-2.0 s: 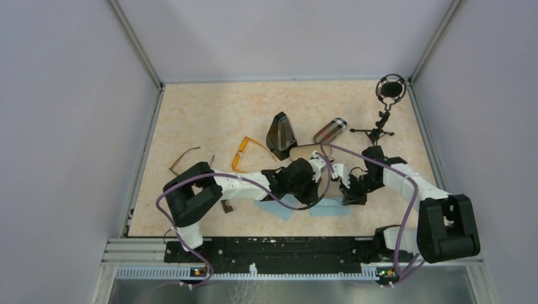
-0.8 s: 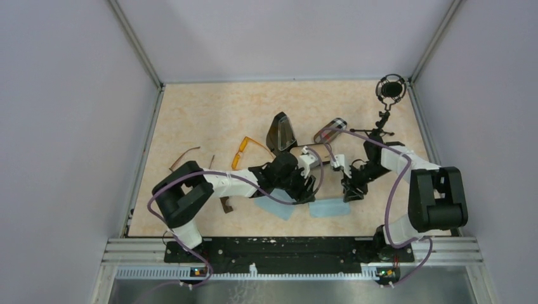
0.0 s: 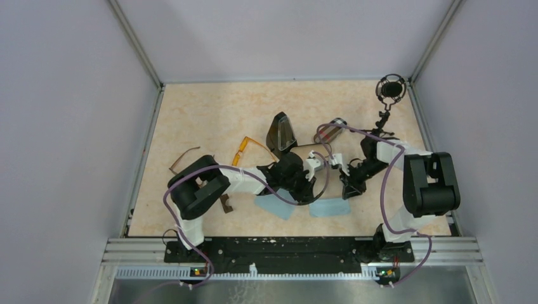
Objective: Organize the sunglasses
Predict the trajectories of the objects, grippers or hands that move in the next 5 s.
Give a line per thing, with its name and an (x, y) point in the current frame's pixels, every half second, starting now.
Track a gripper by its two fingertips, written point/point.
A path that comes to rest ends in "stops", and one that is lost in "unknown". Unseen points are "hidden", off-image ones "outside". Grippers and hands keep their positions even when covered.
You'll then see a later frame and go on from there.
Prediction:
folded light blue cloth: (330, 207) (328, 200) (324, 184) (320, 170) (318, 169) (317, 162) (317, 160) stops
robot's left gripper: (313, 199)/(314, 200) (313, 197)/(313, 197) (305, 173)/(305, 173) (306, 165)/(306, 165) (303, 167)/(303, 167) (302, 155)/(302, 155) (301, 155)/(301, 155) (300, 158)/(300, 158) stops
robot's right gripper: (343, 198)/(343, 196) (342, 191)/(342, 191) (335, 164)/(335, 163) (332, 160)/(332, 160) (332, 159)/(332, 159) (331, 152)/(331, 151) (330, 154)/(330, 154) (327, 152)/(327, 152) stops

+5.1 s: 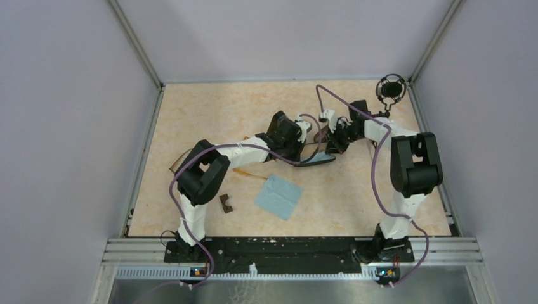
orange sunglasses: (251, 158) (251, 158) (251, 158) (251, 158) (251, 158) (251, 158) (251, 156) (248, 151) (261, 168) (261, 170) (261, 165)
robot's left gripper: (298, 160)/(298, 160) (297, 160)/(300, 161) (287, 145)/(297, 149) (237, 138)/(251, 141) (236, 147)/(243, 149) (239, 152)/(241, 152) (239, 153)/(239, 153) (233, 145)/(233, 145) (247, 160)/(247, 160) (251, 161)/(251, 161) (253, 160)/(253, 160)
robot's right gripper: (325, 153)/(325, 153) (324, 154)/(325, 153) (326, 142)/(329, 137) (331, 169)/(337, 159) (331, 172)/(337, 161) (331, 171)/(337, 161) (331, 171)/(337, 162) (327, 166)/(332, 158) (280, 147)/(282, 141) (264, 172)/(265, 164) (283, 184)/(282, 180)

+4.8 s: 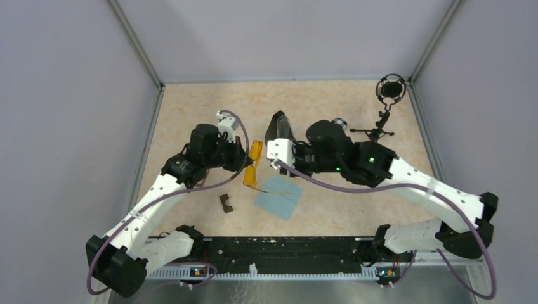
orange sunglasses: (261, 168) (261, 158) (262, 163) (262, 169) (271, 170) (289, 181) (297, 192) (305, 194) (312, 195) stops
robot's left gripper: (252, 161)/(252, 161) (256, 155)/(256, 155) (260, 156)/(260, 156) (262, 169)/(262, 169) (266, 170)/(266, 170) (289, 178)/(289, 178) (293, 191)/(293, 191) (304, 189)/(309, 191) (293, 195)/(302, 199) (276, 196)/(285, 198) (263, 192)/(272, 192)
robot's right gripper: (280, 168)/(281, 160) (282, 203)/(282, 202) (286, 167)/(286, 167) (273, 163)/(273, 162) (326, 143)/(330, 138) (359, 162)/(365, 158) (362, 167)/(369, 163) (366, 164)/(374, 161) (360, 171)/(371, 164) (324, 192)/(330, 182) (308, 198)/(312, 193)

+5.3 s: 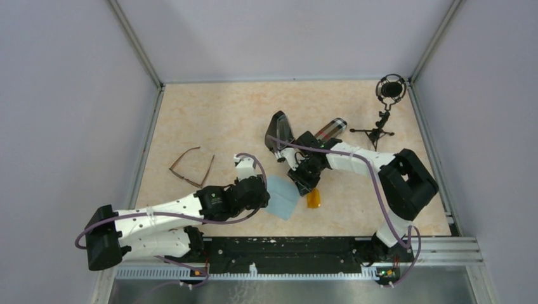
orange sunglasses: (312, 190) (312, 189) (312, 190) (311, 191) (312, 191) (312, 190) (312, 190) (312, 188) (326, 179) (338, 181) (342, 188)
robot's left gripper: (260, 195)/(269, 195) (258, 193)/(267, 192) (258, 193)/(266, 193) (259, 194)/(268, 194) (260, 194)/(269, 194) (260, 193)/(269, 193) (260, 193)/(269, 193) (260, 193)/(269, 193) (271, 179)/(281, 180) (294, 164)/(301, 164) (298, 161)/(303, 161)
robot's right gripper: (301, 194)/(303, 191) (303, 190)/(308, 180) (308, 202)/(321, 183) (306, 202)/(321, 184) (311, 200)/(322, 184) (315, 204)/(324, 189) (320, 202)/(326, 189) (322, 199)/(327, 190) (337, 192)/(340, 182) (355, 192)/(359, 182) (358, 199)/(362, 189)

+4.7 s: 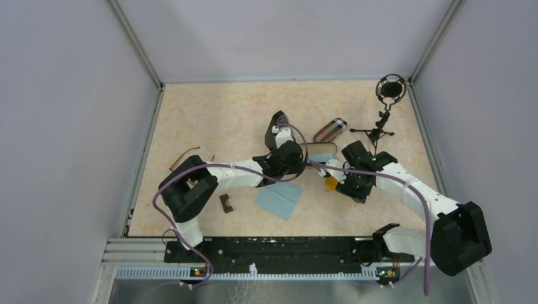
orange sunglasses: (342, 186) (343, 188) (343, 191) (341, 181) (333, 161) (326, 152) (322, 154) (320, 154) (318, 155) stops
robot's right gripper: (358, 199)/(361, 189) (358, 200)/(362, 191) (358, 205)/(362, 196) (357, 204)/(360, 195) (348, 169)/(351, 159) (339, 166)/(341, 156) (334, 162)/(336, 153) (333, 162)/(335, 152) (334, 162)/(335, 153) (330, 168)/(331, 158) (329, 170)/(331, 160)

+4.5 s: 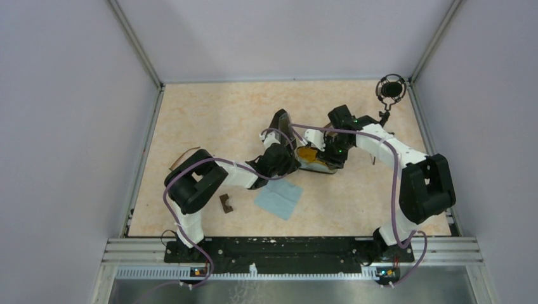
orange sunglasses: (317, 157) (316, 157) (316, 158) (315, 158) (316, 160) (316, 160) (317, 162) (317, 166) (316, 169) hidden hidden
robot's right gripper: (331, 167)/(332, 158) (330, 169)/(331, 160) (328, 169)/(329, 160) (327, 167)/(328, 155) (325, 161)/(327, 150) (323, 156)/(325, 145) (322, 152)/(323, 149) (322, 161)/(322, 158) (317, 184)/(318, 179) (315, 178)/(318, 160) (314, 179)/(317, 164)

